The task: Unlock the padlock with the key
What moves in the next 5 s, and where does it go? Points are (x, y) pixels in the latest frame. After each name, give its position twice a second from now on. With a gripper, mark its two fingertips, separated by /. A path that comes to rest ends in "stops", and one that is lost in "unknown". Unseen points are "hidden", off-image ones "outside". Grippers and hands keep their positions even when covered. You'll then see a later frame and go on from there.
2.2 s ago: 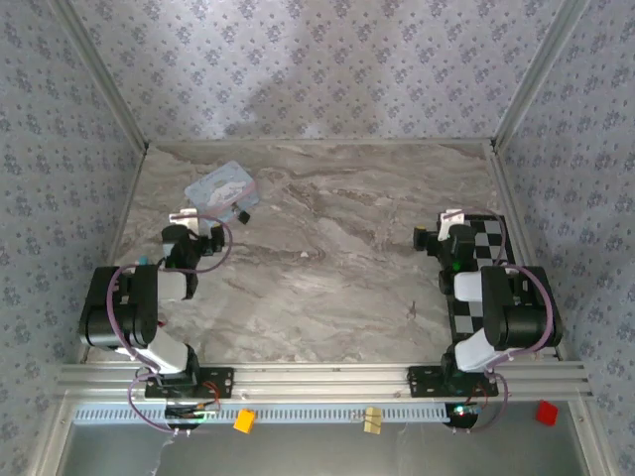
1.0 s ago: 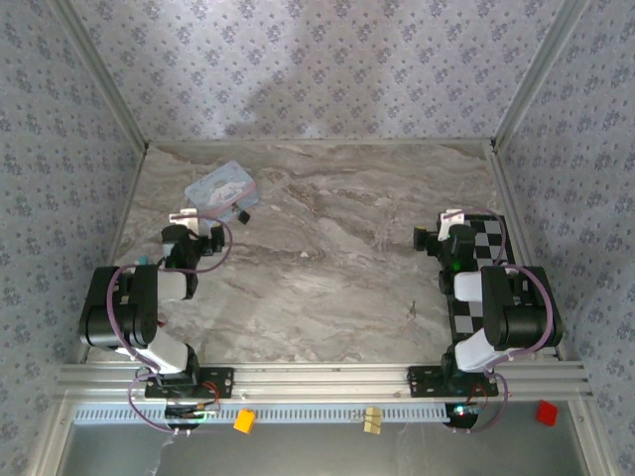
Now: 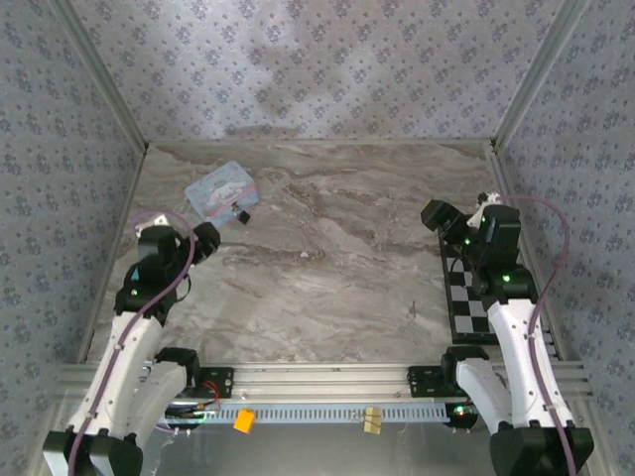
robot's left gripper: (178, 248)/(208, 229) (225, 279)/(249, 266) (241, 281)/(266, 270) (242, 279)/(268, 267) (242, 278)/(268, 267) (241, 278)/(267, 267) (241, 278)/(267, 267) (241, 278)/(267, 267) (241, 278)/(267, 267) (245, 274)/(272, 263) (286, 265)/(309, 262)
robot's right gripper: (429, 207)/(456, 226) (397, 259)/(424, 276) (395, 298)/(423, 309) (405, 308)/(419, 314) (408, 312)/(419, 315) (410, 311)/(415, 312) (411, 309)/(418, 311) (409, 308)/(416, 310) (412, 307)/(414, 308) (400, 295)/(400, 295) (347, 274)/(347, 274)

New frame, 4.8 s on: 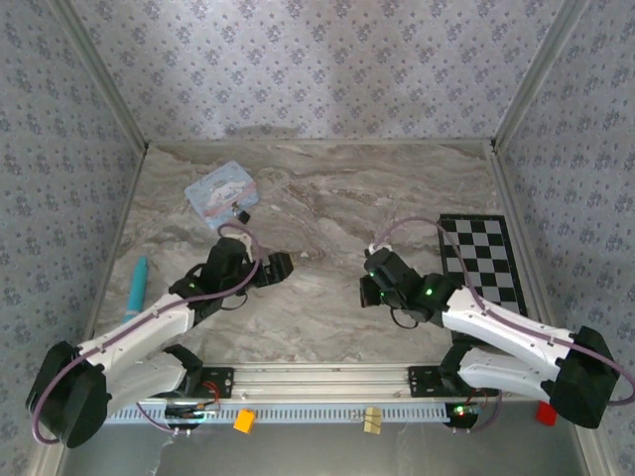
robot's left gripper: (264, 269)/(290, 262) (305, 263)/(323, 263) (303, 261)/(318, 261) (304, 261)/(315, 261) (306, 261)/(314, 261) (308, 262)/(312, 262) (308, 262)/(312, 262) (307, 261)/(314, 262) (312, 264)/(319, 267) (311, 264)/(316, 267) (306, 262)/(312, 264)
robot's right gripper: (365, 283)/(365, 283) (328, 259)/(328, 259) (320, 254)/(321, 254) (318, 255)/(318, 254) (316, 256)/(316, 256) (314, 260)/(314, 260) (314, 260)/(315, 260) (316, 259)/(316, 259) stops

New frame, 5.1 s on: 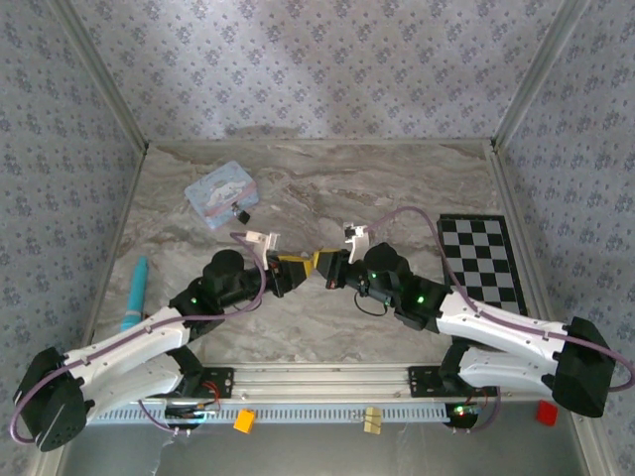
small metal key: (313, 261) (310, 263) hidden hidden (305, 257) (300, 252) (299, 251) (307, 265) (316, 279) (322, 290) (323, 297)
robot's left gripper: (304, 261)/(310, 264) (298, 260)/(306, 264) (302, 268)/(310, 273) (304, 267)/(310, 271) (302, 263)/(302, 263) (296, 258)/(296, 258) (291, 242)/(292, 242) (301, 254)/(302, 254) (313, 277)/(313, 277) (320, 284)/(320, 285) (322, 294)/(322, 295)
robot's right gripper: (315, 254)/(315, 254) (316, 255)/(316, 255) (312, 255)/(312, 255) (307, 259)/(308, 259) (309, 256)/(310, 256) (304, 257)/(305, 257) (299, 260)/(299, 260) (319, 248)/(333, 242) (326, 287)/(333, 270) (325, 303)/(327, 288) (324, 303)/(325, 296)

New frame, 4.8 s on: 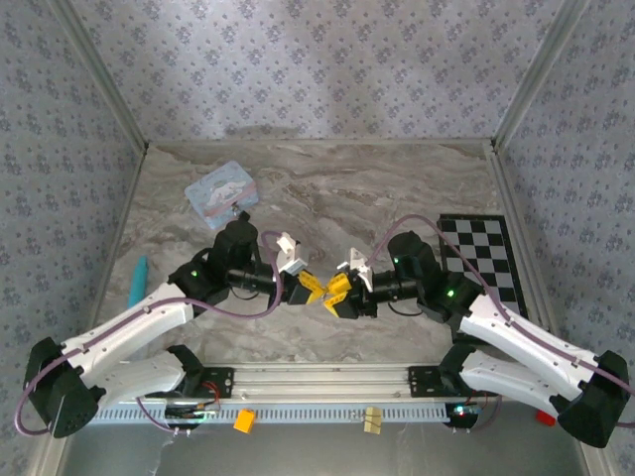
small metal key: (324, 295) (321, 301) (320, 299) (325, 287) (329, 282) (328, 282) (326, 284) (325, 285) hidden (334, 265) (337, 266)
robot's left gripper: (322, 291)/(322, 292) (322, 296)/(322, 296) (322, 291)/(322, 292) (316, 267)/(320, 283) (318, 272)/(323, 292) (322, 280)/(325, 293) (321, 283)/(322, 293) (322, 288)/(322, 288) (324, 258)/(324, 259) (327, 265)/(327, 266) (334, 262)/(334, 262)
robot's right gripper: (324, 304)/(326, 292) (323, 302)/(323, 300) (324, 297)/(325, 297) (329, 288)/(329, 288) (335, 280)/(335, 280) (332, 282)/(333, 282) (331, 284)/(331, 283) (329, 284)/(329, 284) (350, 262)/(368, 251) (356, 264)/(364, 274) (346, 259)/(349, 269)

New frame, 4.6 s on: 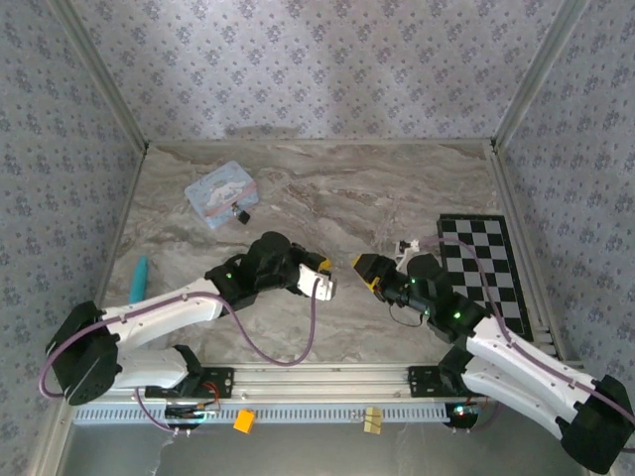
small metal key: (334, 265) (338, 266) (341, 267) (342, 269) (344, 271) (352, 268) (361, 265) (363, 261) stops
robot's left gripper: (329, 264)/(329, 264) (335, 262)/(334, 262) (336, 263)/(336, 264) (339, 266)/(338, 266) (339, 268)/(339, 268) (341, 267)/(339, 272) (328, 246)/(334, 264) (251, 225)/(270, 227) (218, 239)/(234, 229) (230, 232)/(242, 221) (237, 220)/(249, 211)
robot's right gripper: (353, 262)/(360, 273) (346, 259)/(349, 268) (346, 264)/(349, 271) (348, 267)/(350, 273) (348, 269)/(349, 272) (351, 270)/(351, 270) (366, 261)/(366, 261) (368, 254)/(368, 255) stops

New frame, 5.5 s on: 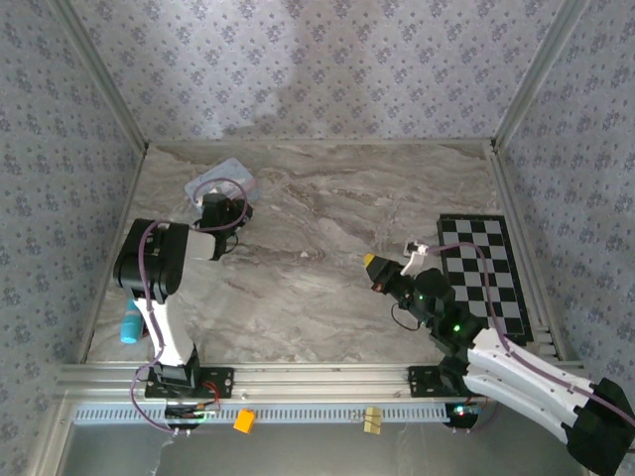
small metal key: (361, 261) (361, 263) (364, 266) (365, 271) (350, 280) (341, 280) (337, 278) (335, 275) (333, 271) (329, 266) (329, 263)
light blue tin box: (221, 191) (221, 191) (245, 206) (265, 225) (276, 233) (290, 232) (293, 231) stops
robot's left gripper: (238, 213)/(246, 206) (242, 211)/(244, 209) (258, 226)/(260, 224) (278, 252)/(280, 250) (292, 260)/(293, 258) (307, 261)/(308, 259) (302, 267)/(305, 265) (305, 264)/(307, 262) (309, 259)/(311, 256) stops
robot's right gripper: (368, 256)/(368, 256) (368, 259)/(368, 259) (373, 263)/(373, 263) (374, 267)/(374, 267) (358, 275)/(358, 276) (346, 279)/(346, 279) (351, 271)/(351, 271) (351, 274)/(351, 274) (340, 273)/(340, 274) (335, 269)/(335, 269) (336, 267)/(336, 267)

